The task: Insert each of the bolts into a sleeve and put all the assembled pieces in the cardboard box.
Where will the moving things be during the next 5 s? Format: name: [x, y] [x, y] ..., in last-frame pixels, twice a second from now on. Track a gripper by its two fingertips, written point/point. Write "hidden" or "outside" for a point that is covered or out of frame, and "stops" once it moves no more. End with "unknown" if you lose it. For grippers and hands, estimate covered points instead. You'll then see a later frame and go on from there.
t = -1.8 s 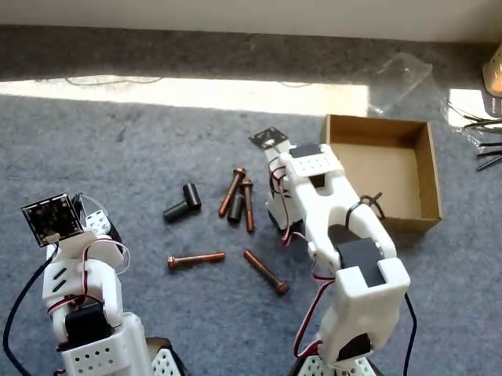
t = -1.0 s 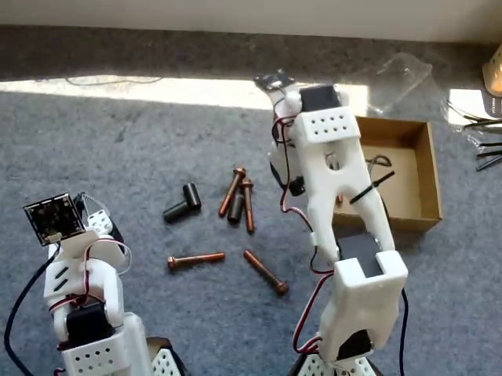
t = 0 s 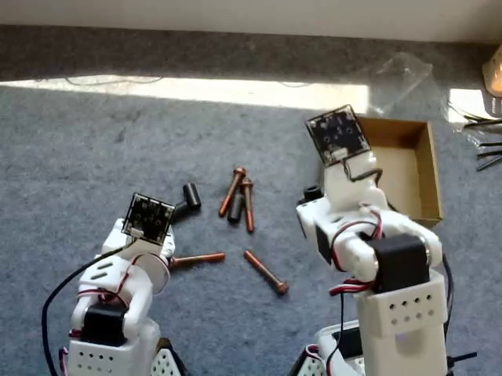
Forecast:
black sleeve: [314, 197] [309, 202] [305, 206] [304, 210] [304, 210] [304, 210] [304, 210] [304, 210] [304, 210] [302, 209] [290, 206]
left gripper: [153, 207]/[158, 208] [162, 203]/[169, 205] [178, 199]/[187, 204] [217, 191]/[232, 201] [230, 174]/[249, 183] [228, 173]/[246, 182] [228, 177]/[245, 184] [230, 177]/[244, 183] [231, 174]/[242, 180] [231, 157]/[241, 162] [230, 140]/[239, 145]
right gripper: [305, 202]/[323, 199] [300, 204]/[319, 202] [296, 207]/[315, 205] [294, 210]/[313, 209] [294, 210]/[313, 209] [294, 210]/[313, 209] [294, 210]/[313, 209] [294, 210]/[313, 209] [294, 210]/[313, 209] [293, 209]/[312, 208] [280, 207]/[300, 204]

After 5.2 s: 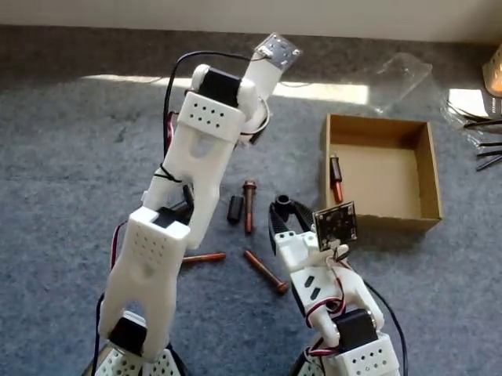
black sleeve: [283, 205] [275, 198] [250, 196] [244, 199] [244, 199] hidden hidden hidden hidden hidden hidden
copper bolt: hidden [213, 154] [212, 144] [209, 146] [224, 138] [238, 146] [244, 153] [246, 160] [247, 165] [246, 178] [240, 190]
left gripper: [229, 136]/[238, 140] [217, 135]/[227, 140] [204, 132]/[217, 137] [201, 135]/[218, 142] [216, 128]/[234, 133] [230, 138]/[249, 142] [236, 145]/[256, 149] [238, 152]/[257, 156] [239, 158]/[257, 162] [238, 172]/[255, 175] [232, 184]/[250, 187]
right gripper: [273, 206]/[293, 202] [266, 200]/[285, 196] [240, 197]/[260, 191] [234, 201]/[254, 193] stops

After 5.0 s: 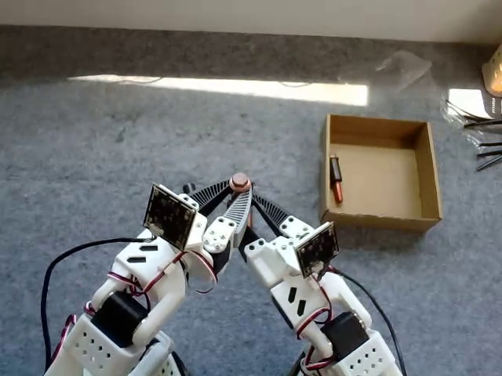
black sleeve: hidden hidden hidden [249, 200] [268, 191] [297, 187] [323, 179] [325, 164] hidden hidden [347, 168]
copper bolt: [240, 190] [243, 192] [246, 195] [249, 197] [268, 189] [296, 185] [323, 179] [335, 166] [349, 168] [348, 172] [346, 175]
left gripper: [232, 184]/[250, 187] [218, 172]/[245, 178] [204, 160]/[240, 168] [191, 147]/[235, 158] [155, 145]/[175, 150] [136, 155]/[141, 155] [142, 177]/[146, 177] [144, 188]/[149, 188] stops
right gripper: [233, 203]/[253, 196] [235, 201]/[255, 194] [237, 199]/[257, 193] [239, 197]/[260, 191] [258, 188]/[279, 184] [287, 184]/[307, 183] [314, 178]/[333, 177] [326, 164]/[344, 162] [342, 163]/[359, 162] [340, 166]/[360, 165] [339, 168]/[361, 167]

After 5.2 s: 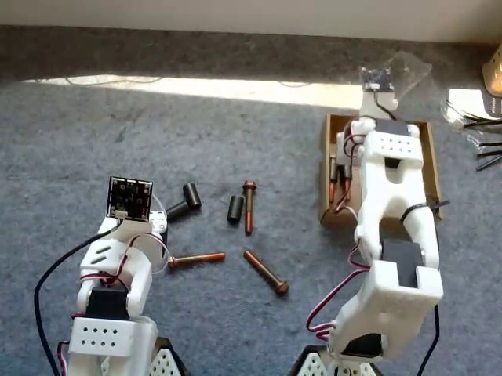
left gripper: [146, 190]/[151, 191] [133, 194]/[138, 194] [122, 195]/[127, 195] [116, 195]/[121, 195] stops
right gripper: [339, 169]/[361, 168] [313, 167]/[335, 163] [266, 182]/[288, 179] [230, 196]/[251, 194] [225, 204]/[245, 203] [224, 209]/[243, 208] [225, 212]/[243, 206] stops

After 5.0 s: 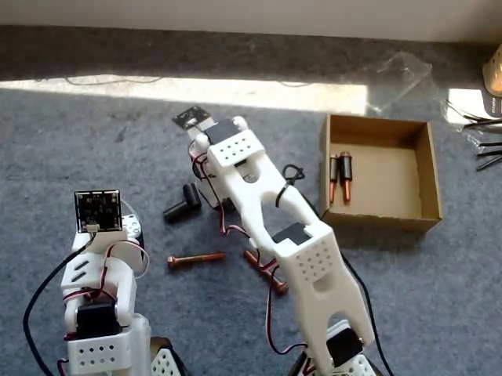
black sleeve: [233, 206] [233, 206] [235, 202] [236, 199] [233, 178] hidden [278, 138] [290, 160] [303, 183] [315, 201] [326, 201]
left gripper: [115, 195]/[119, 195] [115, 195]/[119, 195] [115, 195]/[119, 195] [115, 195]/[119, 195] [115, 195]/[120, 195] [118, 194]/[123, 194] [129, 192]/[133, 192] [141, 191]/[145, 191] [153, 190]/[157, 191] [168, 189]/[174, 190] [197, 184]/[209, 187]
right gripper: [226, 210]/[242, 203] [226, 210]/[241, 203] [228, 206]/[242, 199] [230, 203]/[244, 196] [232, 173]/[247, 166] [257, 140]/[275, 133] [270, 144]/[289, 138] [282, 165]/[301, 161] [293, 186]/[313, 183] [305, 203]/[325, 201] [315, 203]/[335, 202]

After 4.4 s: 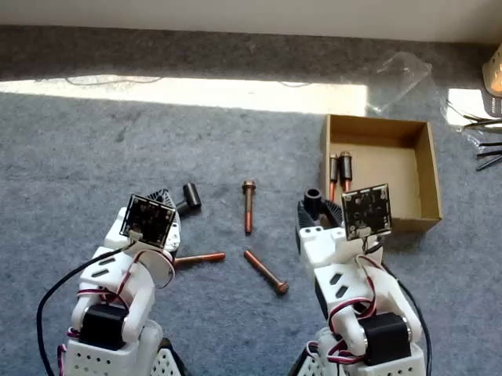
black sleeve: [313, 201] [324, 201] [334, 202] [341, 202] [343, 203] [345, 203] [345, 203] [345, 203] [345, 203] [322, 205] [298, 202]
copper bolt: [249, 207] [249, 207] [249, 207] [248, 206] [246, 203] [245, 199] [248, 198] [239, 193] [230, 183] [212, 193] [209, 206]
left gripper: [162, 190]/[167, 190] [191, 185]/[202, 188] [220, 180]/[236, 185] [239, 179]/[257, 184] [241, 183]/[256, 187] [244, 185]/[256, 188] [247, 183]/[258, 187] [240, 176]/[251, 180] [231, 164]/[242, 168] [216, 172]/[227, 177] [213, 183]/[224, 188]
right gripper: [303, 203]/[323, 201] [313, 203]/[333, 202] [324, 203]/[344, 204] [331, 204]/[351, 205] [333, 204]/[353, 205] [335, 204]/[355, 206] [335, 204]/[355, 206] [335, 204]/[355, 206] [334, 204]/[354, 206] [311, 206]/[331, 206] [288, 204]/[307, 202]

